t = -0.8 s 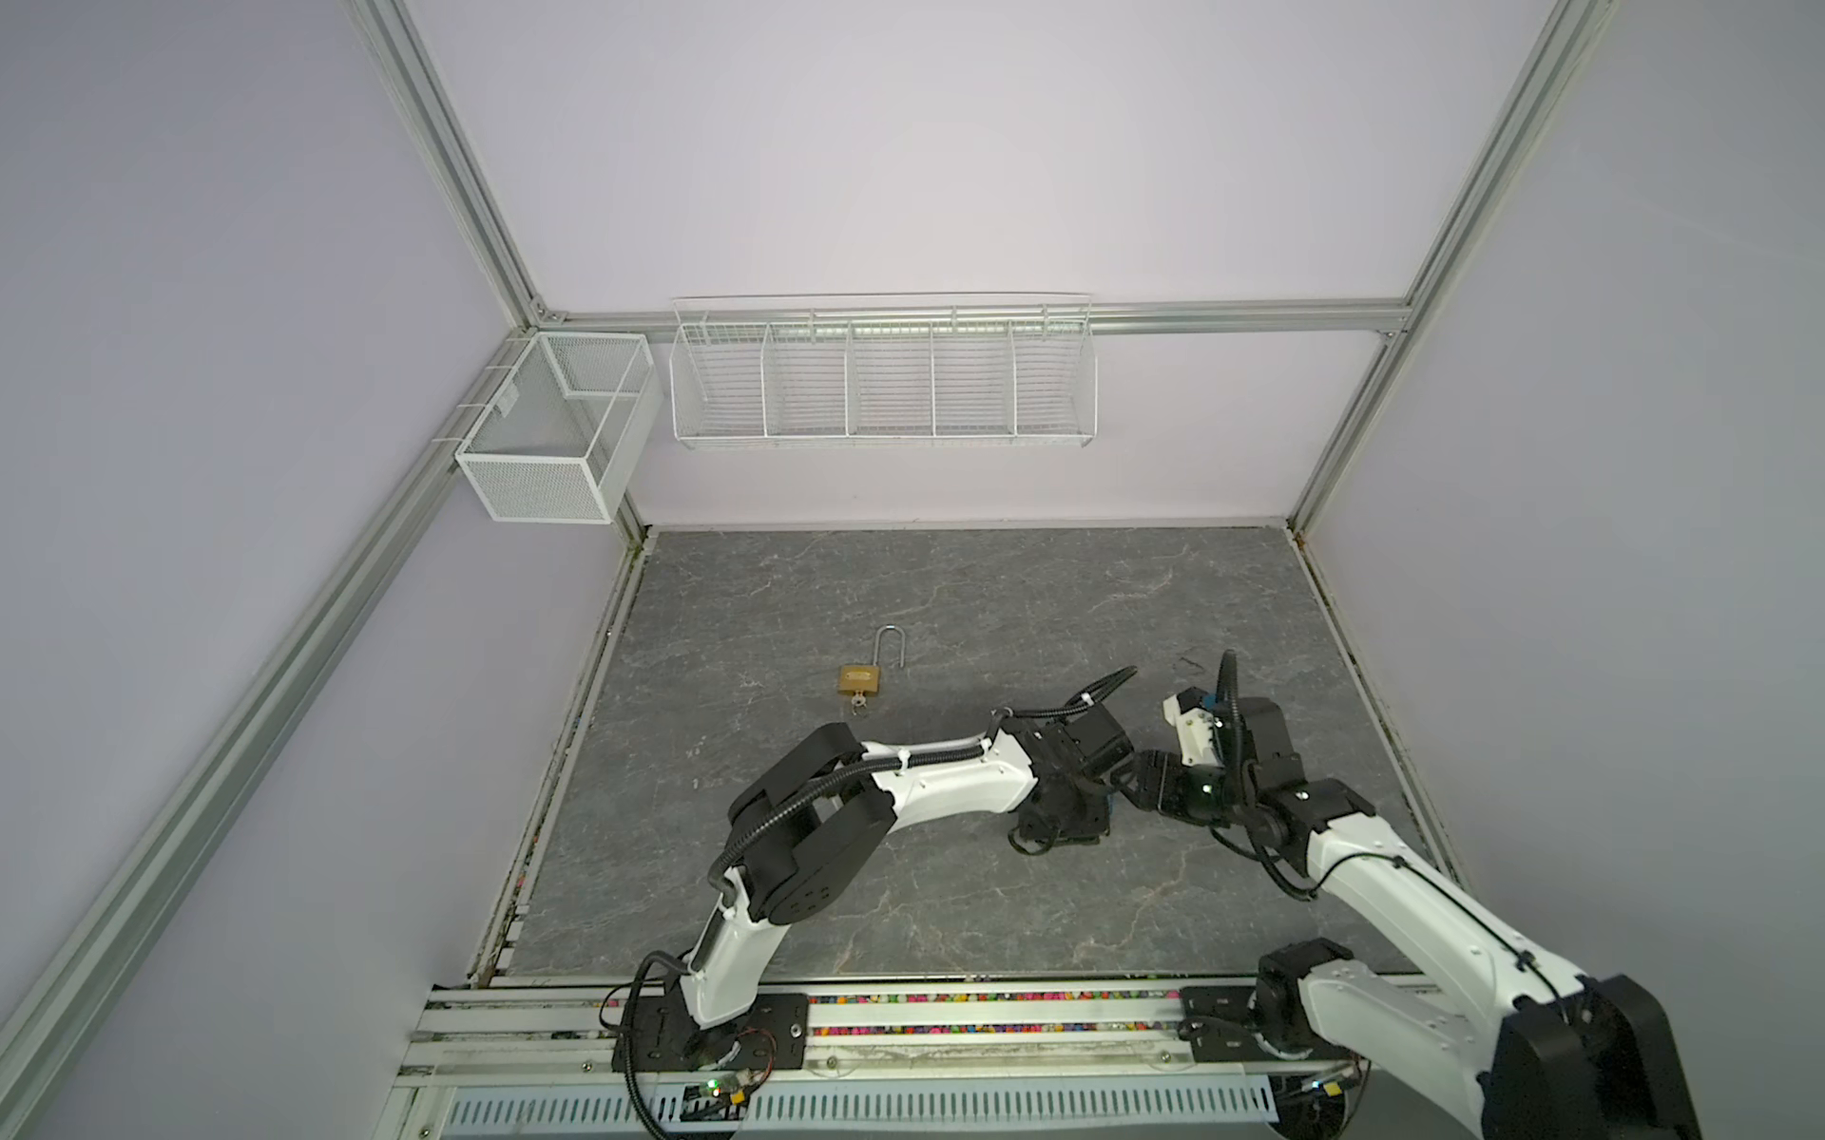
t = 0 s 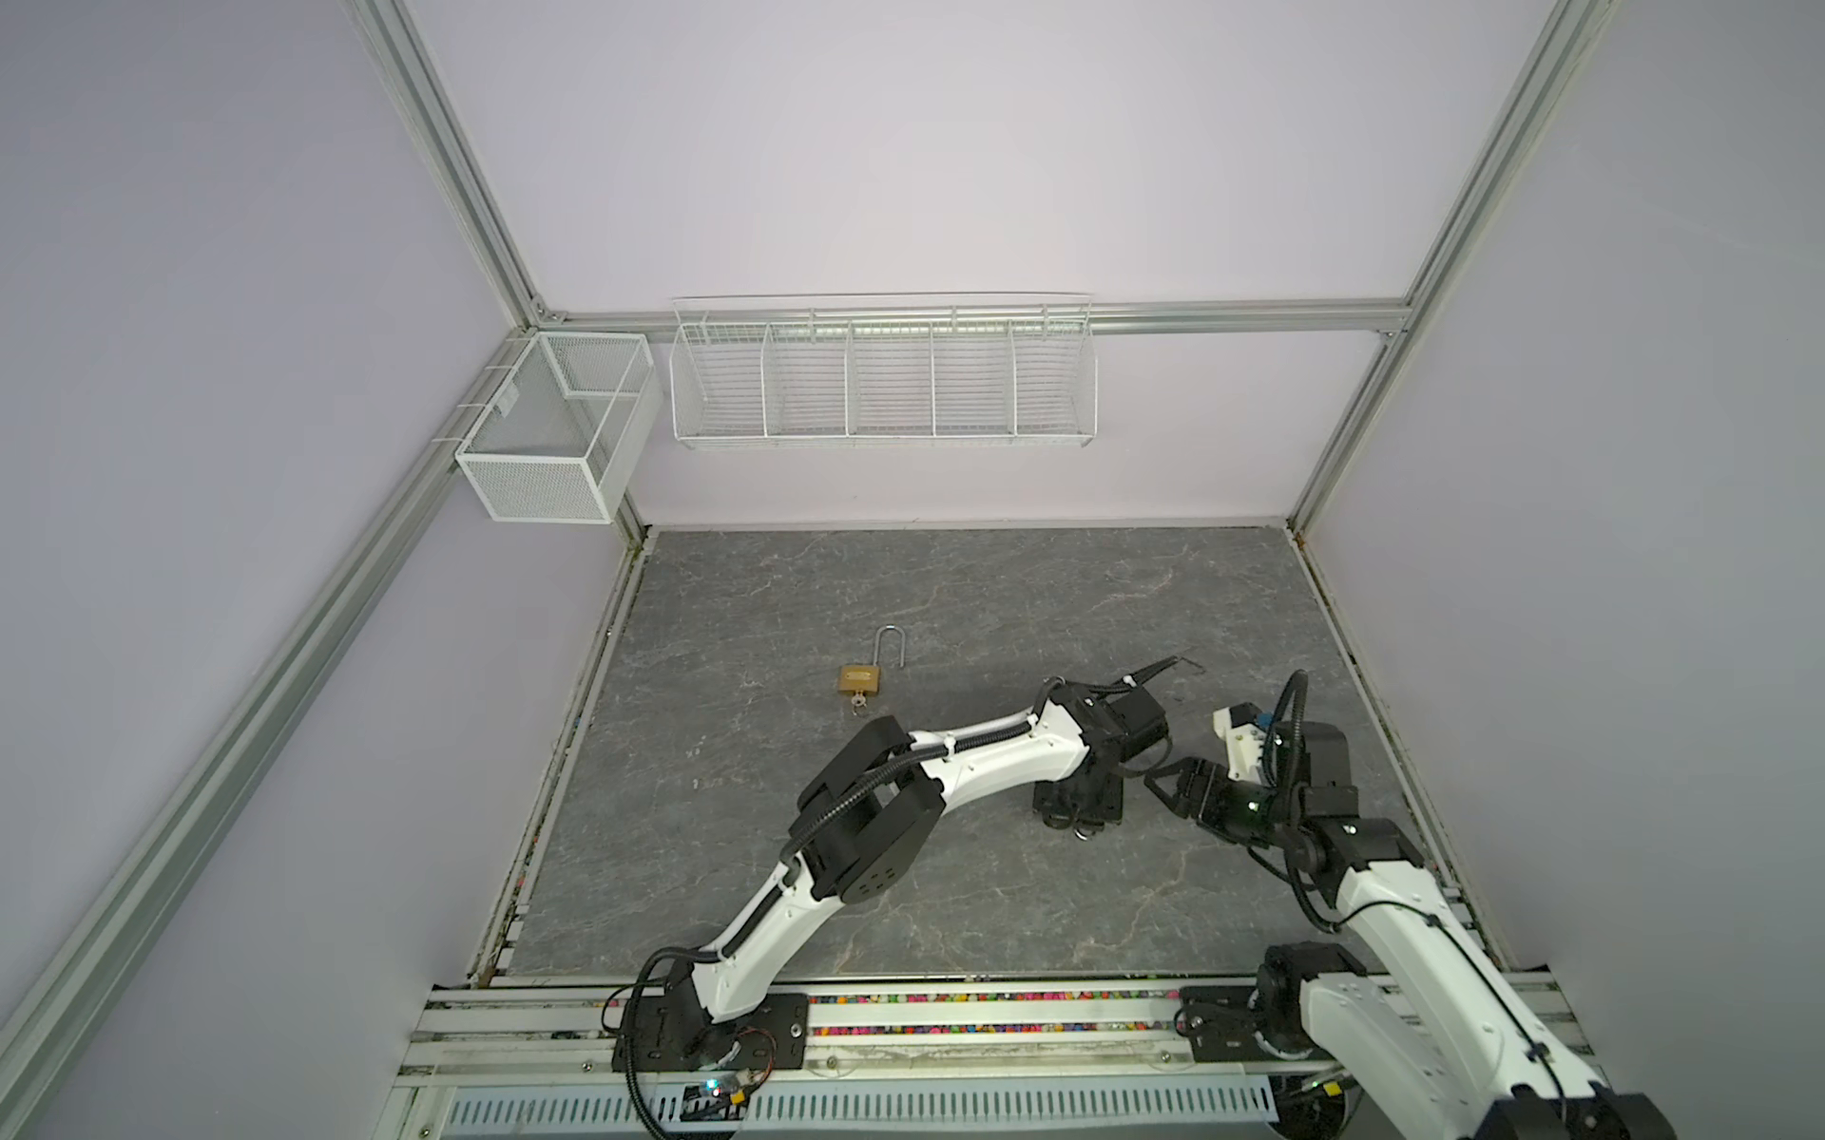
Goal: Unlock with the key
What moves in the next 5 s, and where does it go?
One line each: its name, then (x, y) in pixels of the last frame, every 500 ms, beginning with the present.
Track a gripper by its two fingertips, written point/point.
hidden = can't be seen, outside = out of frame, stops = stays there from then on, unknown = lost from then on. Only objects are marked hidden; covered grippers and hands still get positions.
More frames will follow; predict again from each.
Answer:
blue padlock with key: hidden hidden (1072, 785) (1090, 784) (1046, 780) (987, 761) hidden hidden hidden hidden (870, 778)
robot's left gripper: (1071, 825)/(1088, 827) (1050, 823)/(1052, 824) (1068, 797)/(1069, 798) (1087, 801)/(1088, 802) (1070, 795)/(1072, 796) (943, 771)/(945, 771) (824, 801)/(826, 800) (871, 802)/(873, 801) (832, 766)/(904, 756) (647, 762)/(723, 732) (657, 730)/(728, 701)
robot's right gripper: (1146, 779)/(1175, 795) (1141, 779)/(1165, 794) (1096, 757)/(1109, 763) (1071, 747)/(1083, 754) (1060, 729)/(1070, 735) (1073, 742)/(1093, 749) (1077, 753)/(1097, 759) (1084, 744)/(1105, 749) (1109, 736)/(1140, 749) (1216, 704)/(1276, 716) (1185, 691)/(1242, 692)

